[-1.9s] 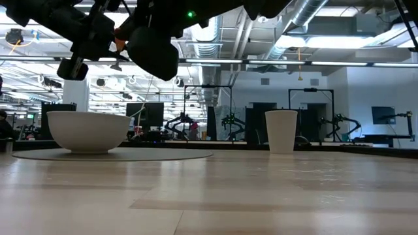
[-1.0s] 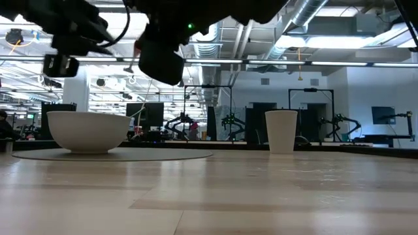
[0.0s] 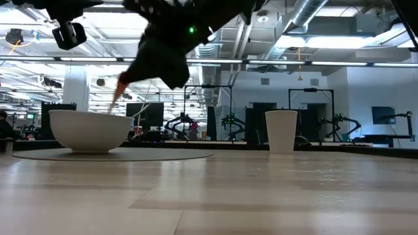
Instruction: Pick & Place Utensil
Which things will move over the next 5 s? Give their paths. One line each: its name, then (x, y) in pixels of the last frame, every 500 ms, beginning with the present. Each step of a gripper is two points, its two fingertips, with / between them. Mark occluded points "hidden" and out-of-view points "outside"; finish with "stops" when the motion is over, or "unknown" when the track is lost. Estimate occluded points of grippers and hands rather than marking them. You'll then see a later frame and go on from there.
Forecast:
orange-handled spoon: (114, 104) (106, 112) (115, 117) stops
white cup: (281, 131) (281, 131) (281, 131) (281, 131) (281, 131) (280, 131) (279, 131) (277, 131) (213, 109) (181, 125) (178, 129)
robot's left gripper: (102, 4)/outside (105, 15)/(104, 10) (115, 23)/(114, 19) (122, 33)/(122, 30) (126, 32)/(126, 29) (128, 32)/(128, 29) (129, 32)/(129, 29) (129, 31)/(129, 28) stops
robot's right gripper: (123, 79)/(123, 79) (122, 80)/(124, 78) (122, 60)/(124, 56) (218, 21)/(216, 18) (267, 59)/(268, 60) (269, 109)/(272, 109) (267, 114)/(270, 115) (266, 117)/(267, 118) (206, 92)/(206, 92) (172, 112)/(173, 112) (167, 107)/(170, 107)

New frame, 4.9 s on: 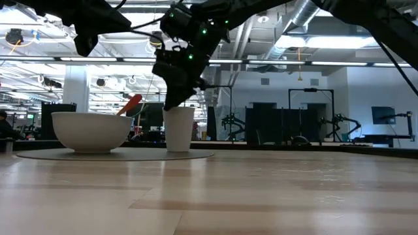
yellow straw: hidden hidden hidden hidden hidden hidden hidden (316, 116) (267, 57) (202, 26) (180, 53)
robot's right gripper: (166, 111)/(169, 111) (179, 62)/(183, 64) (259, 25)/(261, 28) outside/(417, 35) outside outside outside outside (205, 0)/(205, 0) outside (183, 13)/(183, 13)

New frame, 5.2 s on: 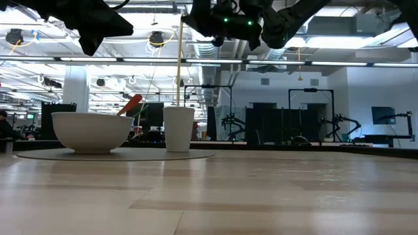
yellow straw: (179, 68) (179, 92) (175, 97) stops
robot's left gripper: (132, 32)/(132, 29) (132, 32)/(132, 29) (133, 37)/(133, 34) (134, 1)/outside outside (108, 17)/(106, 15) (107, 28)/(106, 26) (106, 25)/(105, 23) stops
robot's right gripper: (182, 21)/(182, 21) (179, 45)/(182, 48) (181, 16)/(185, 23) outside (316, 7)/(311, 13) (341, 22)/(335, 28) (337, 51)/(331, 56) (334, 53)/(328, 58) stops

